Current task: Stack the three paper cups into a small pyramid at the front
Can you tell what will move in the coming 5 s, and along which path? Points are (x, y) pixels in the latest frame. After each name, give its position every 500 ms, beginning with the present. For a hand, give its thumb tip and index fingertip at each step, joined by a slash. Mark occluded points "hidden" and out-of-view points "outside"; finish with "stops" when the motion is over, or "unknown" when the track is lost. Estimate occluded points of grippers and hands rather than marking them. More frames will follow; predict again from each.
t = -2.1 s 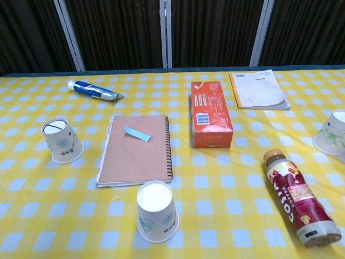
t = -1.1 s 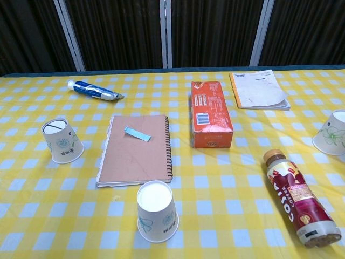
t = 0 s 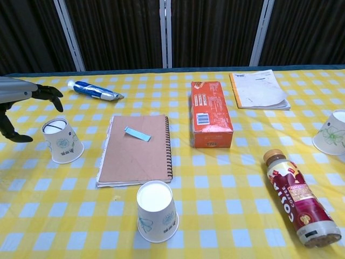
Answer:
paper cup with black-marked base: (63, 141) (63, 140) (73, 148) (86, 198) (105, 216) (112, 212) (116, 209) stops
left robot hand: (31, 140)/(61, 111) (47, 141)/(66, 121) (55, 150)/(78, 129) (61, 202)/(93, 178) (80, 220)/(113, 195) (88, 217)/(125, 185) (73, 204)/(126, 145) (1, 155)/(37, 80) outside outside outside
right robot hand: outside outside outside outside outside outside outside outside outside (344, 128)/(338, 92) (344, 133)/(335, 101)

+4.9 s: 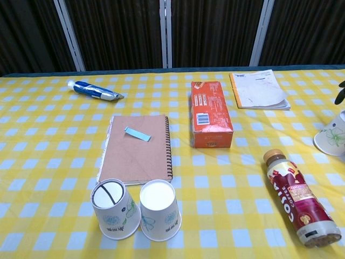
paper cup with green flower: (336, 133) (333, 133) (333, 133) (335, 134) (318, 123) (247, 106) (212, 123) (187, 139) (168, 157) (157, 165) (157, 169)
right robot hand: (344, 135)/(336, 103) (344, 127)/(327, 91) (344, 134)/(332, 100) (344, 135)/(335, 115) (330, 123)/(315, 104) (264, 105)/(246, 83) (231, 122)/(209, 97) (210, 138)/(183, 110) (192, 156)/(164, 126) (180, 165)/(152, 134) (177, 169)/(151, 139)

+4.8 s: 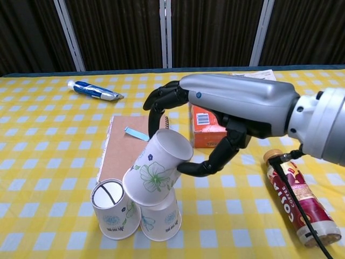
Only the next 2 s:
paper cup with green flower: (157, 167) (155, 170) (140, 179) stops
right robot hand: (178, 168)/(152, 138) (176, 171)/(150, 141) (169, 177)/(134, 127) (190, 158)/(152, 104) (277, 118)/(248, 69)

